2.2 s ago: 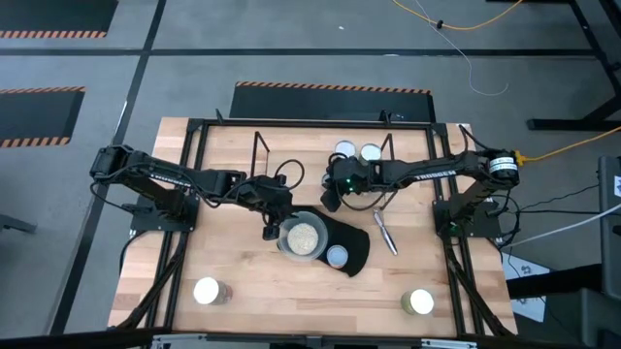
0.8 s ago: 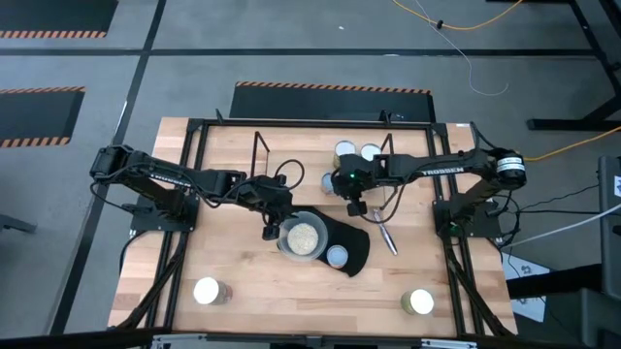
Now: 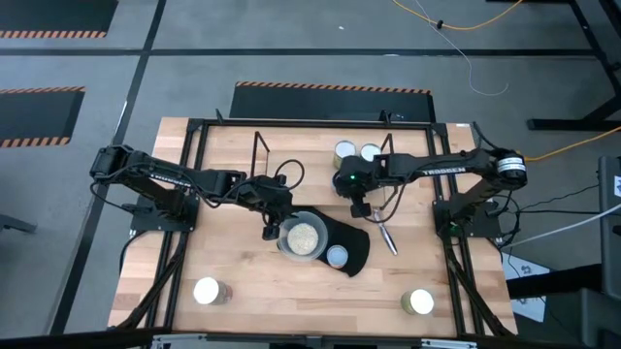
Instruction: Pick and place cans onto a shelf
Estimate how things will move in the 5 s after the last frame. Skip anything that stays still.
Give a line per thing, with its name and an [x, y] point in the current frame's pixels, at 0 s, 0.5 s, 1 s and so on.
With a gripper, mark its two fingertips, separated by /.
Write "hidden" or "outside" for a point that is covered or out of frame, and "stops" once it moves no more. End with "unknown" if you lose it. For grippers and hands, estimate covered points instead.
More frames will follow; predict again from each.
robot's left gripper: [299, 212]/[299, 217] [299, 212]/[299, 217] [299, 212]/[299, 217] [299, 212]/[299, 217] [299, 212]/[299, 217] [300, 223]/[299, 227] [247, 258]/[249, 262] [233, 277]/[236, 279] [236, 279]/[240, 282] [222, 287]/[230, 292] [214, 304]/[222, 309]

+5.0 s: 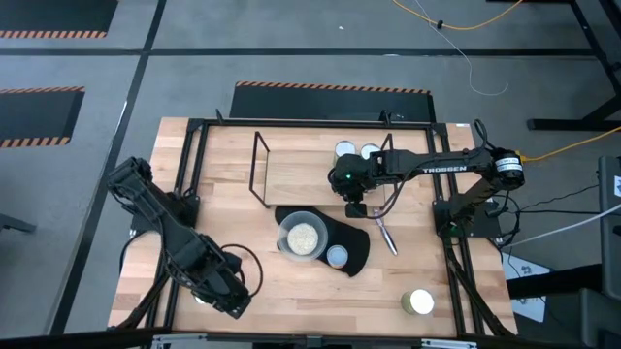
tall can with pale label: [210, 291] [209, 290] [209, 290] [208, 290] [207, 290] [208, 290] [218, 284] [235, 274] [251, 264] [265, 235] [275, 193]
robot's left gripper: [214, 304]/[222, 309] [211, 305]/[219, 310] [211, 298]/[219, 304] [215, 295]/[223, 300] [213, 293]/[220, 298] [216, 295]/[217, 295] [217, 295]/[217, 295] [215, 294]/[215, 294] [239, 277]/[239, 277] [276, 226]/[276, 226] [294, 176]/[294, 176]
robot's right gripper: [339, 195]/[339, 189] [339, 195]/[339, 189] [339, 195]/[339, 189] [339, 195]/[339, 189] [340, 195]/[339, 189] [340, 195]/[339, 189] [340, 195]/[339, 189] [341, 195]/[341, 189] [342, 190]/[341, 183] [357, 181]/[357, 175] [363, 189]/[363, 181]

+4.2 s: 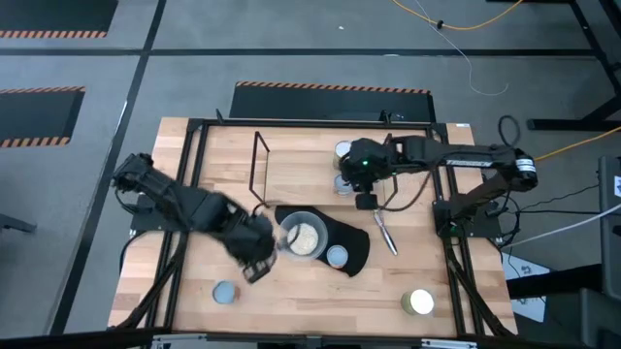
tall can with pale label: [258, 260] [269, 218] [280, 176] [282, 158] [282, 158] [282, 158] [282, 158] [281, 157] [281, 156] hidden hidden
robot's left gripper: [253, 260]/[253, 260] [290, 204]/[290, 204] [289, 161]/[289, 161] [275, 157]/[275, 157] [276, 159]/[276, 159] [278, 160]/[278, 160] [279, 159]/[279, 160] [282, 157]/[282, 160] [284, 160]/[284, 163] [286, 178]/[286, 181] [290, 187]/[290, 190]
robot's right gripper: [345, 185]/[344, 178] [362, 182]/[362, 175] [363, 189]/[363, 182] [361, 189]/[361, 182] [361, 189]/[361, 182] [361, 189]/[361, 182] [361, 189]/[362, 182] [362, 189]/[362, 182] [370, 209]/[370, 202] [391, 266]/[391, 259] [405, 310]/[404, 304]

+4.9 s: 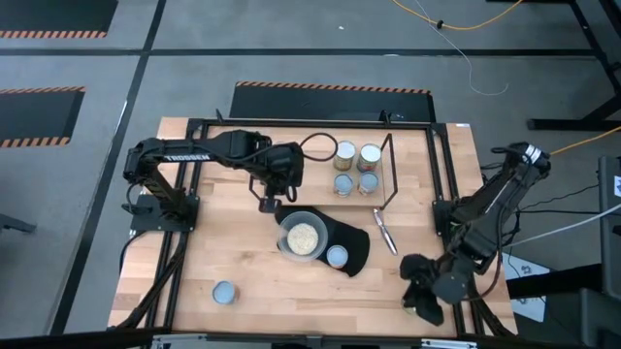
tall can with green label: [417, 302] [417, 302] [417, 302] [417, 302] [417, 303] [413, 301] [406, 297] [375, 277] [353, 242] [335, 204] [317, 167]
robot's left gripper: [289, 186]/[289, 190] [291, 186]/[291, 190] [293, 186]/[293, 189] [293, 186]/[293, 189] [293, 186]/[293, 189] [292, 185]/[292, 188] [267, 179]/[267, 182] [253, 208]/[252, 211] [256, 223]/[255, 226] stops
robot's right gripper: [404, 306]/[404, 300] [412, 310]/[414, 304] [423, 291]/[425, 286] [422, 289]/[423, 283] [423, 293]/[424, 287] [422, 292]/[423, 289] [416, 286]/[416, 286] [388, 268]/[388, 268] [349, 198]/[349, 198] [328, 149]/[328, 149] [320, 148]/[320, 148]

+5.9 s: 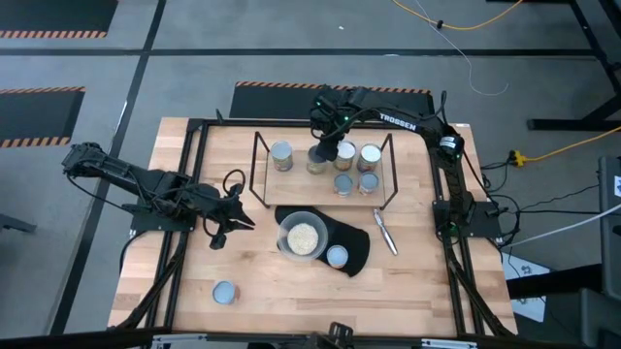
robot's right gripper: [322, 148]/[322, 147] [321, 147]/[321, 146] [317, 146]/[318, 142] [322, 169]/[322, 165] [336, 241]/[336, 236] [328, 270]/[328, 264] [336, 267]/[337, 262] [332, 267]/[334, 262] [334, 266]/[335, 262] [336, 265]/[336, 265] [335, 269]/[335, 269]

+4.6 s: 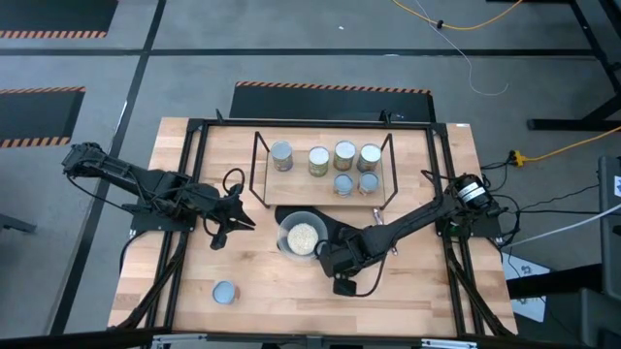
robot's left gripper: [256, 226]/[255, 229] [256, 226]/[255, 229] [256, 226]/[255, 229] [256, 226]/[255, 229] [256, 226]/[255, 229] [256, 226]/[255, 229] [256, 226]/[255, 229] [258, 226]/[257, 229] [251, 246]/[251, 248] [249, 280]/[249, 280] [220, 319]/[220, 320]
robot's right gripper: [337, 268]/[337, 268] [332, 265]/[332, 265] [319, 220]/[318, 220] [320, 198]/[319, 197] [322, 195]/[322, 195] [323, 196]/[322, 194] [323, 196]/[321, 194] [318, 190]/[316, 188] [319, 213]/[317, 211] [336, 224]/[334, 222] [338, 225]/[336, 223]

